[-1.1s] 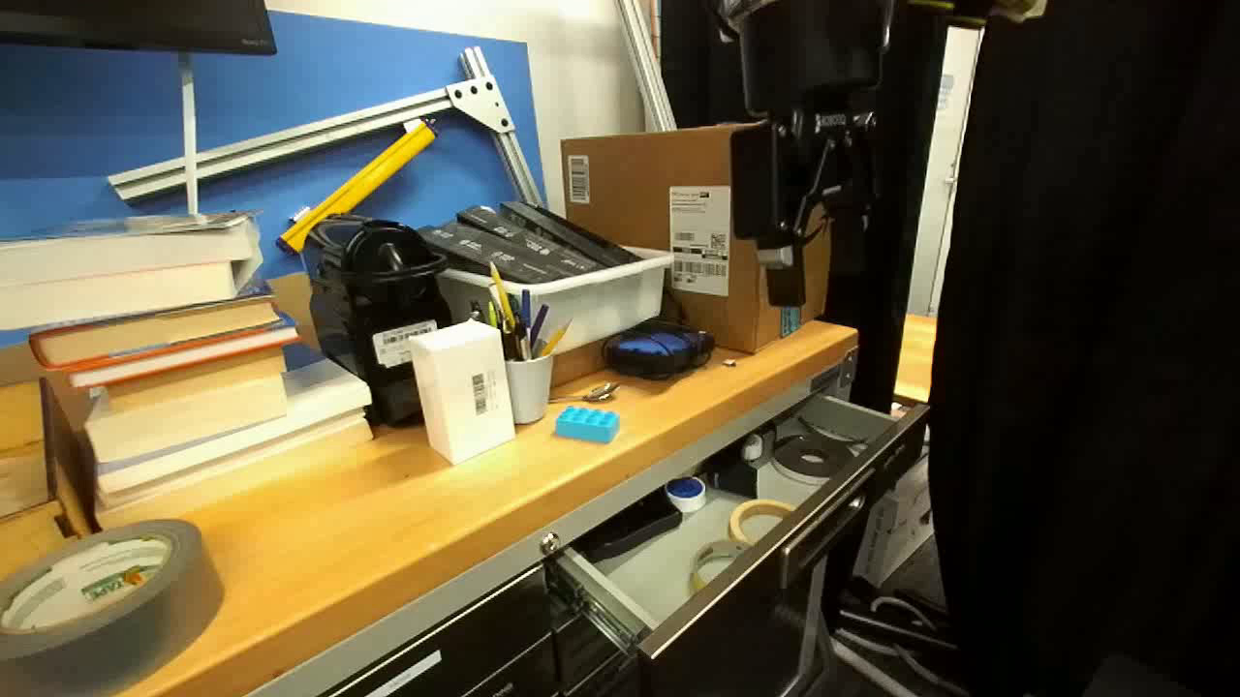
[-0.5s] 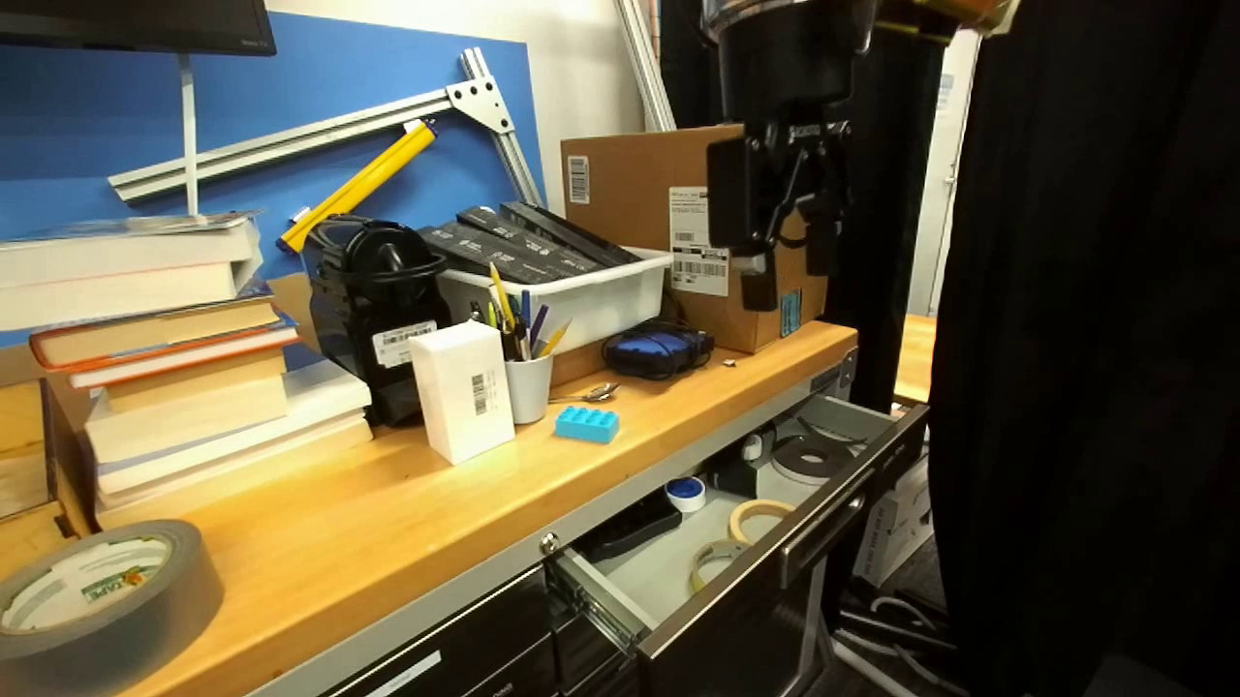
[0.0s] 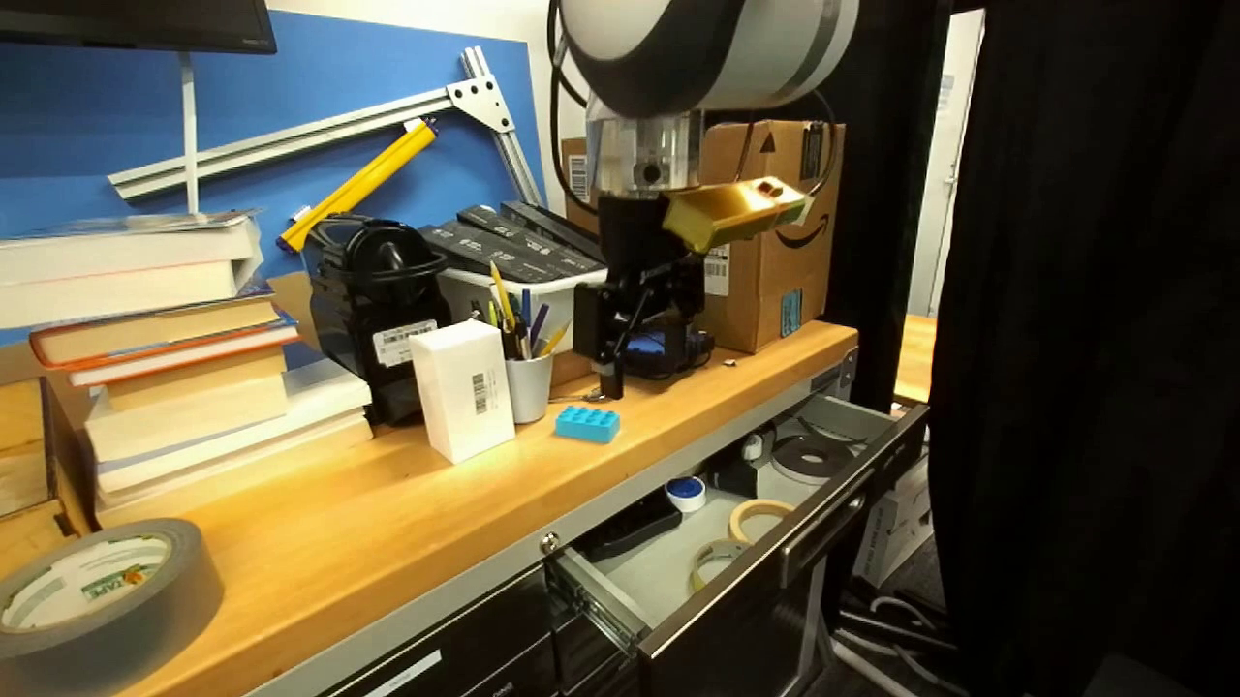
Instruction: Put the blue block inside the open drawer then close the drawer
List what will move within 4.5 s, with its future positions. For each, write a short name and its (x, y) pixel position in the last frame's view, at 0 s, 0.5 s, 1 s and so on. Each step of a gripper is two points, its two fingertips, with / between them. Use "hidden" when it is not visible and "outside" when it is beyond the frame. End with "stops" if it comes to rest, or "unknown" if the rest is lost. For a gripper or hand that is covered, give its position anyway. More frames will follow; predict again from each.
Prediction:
blue block: (587, 424) (590, 424) (599, 430) (648, 475) (697, 520) (716, 559) (715, 565) (715, 565) hidden hidden
black-fronted metal drawer: (750, 538) (750, 538) (750, 538) (750, 538) (750, 538) (750, 538) (750, 538) (737, 537) (698, 533) (672, 530)
gripper: (674, 360)/(617, 394) (636, 402)/(578, 434) (617, 416)/(575, 440) (660, 426)/(636, 439) (761, 477)/(737, 493) (793, 489)/(736, 523) (884, 546)/(826, 598) (849, 575)/(779, 617) (785, 532)/(711, 558) (758, 498)/(687, 518)

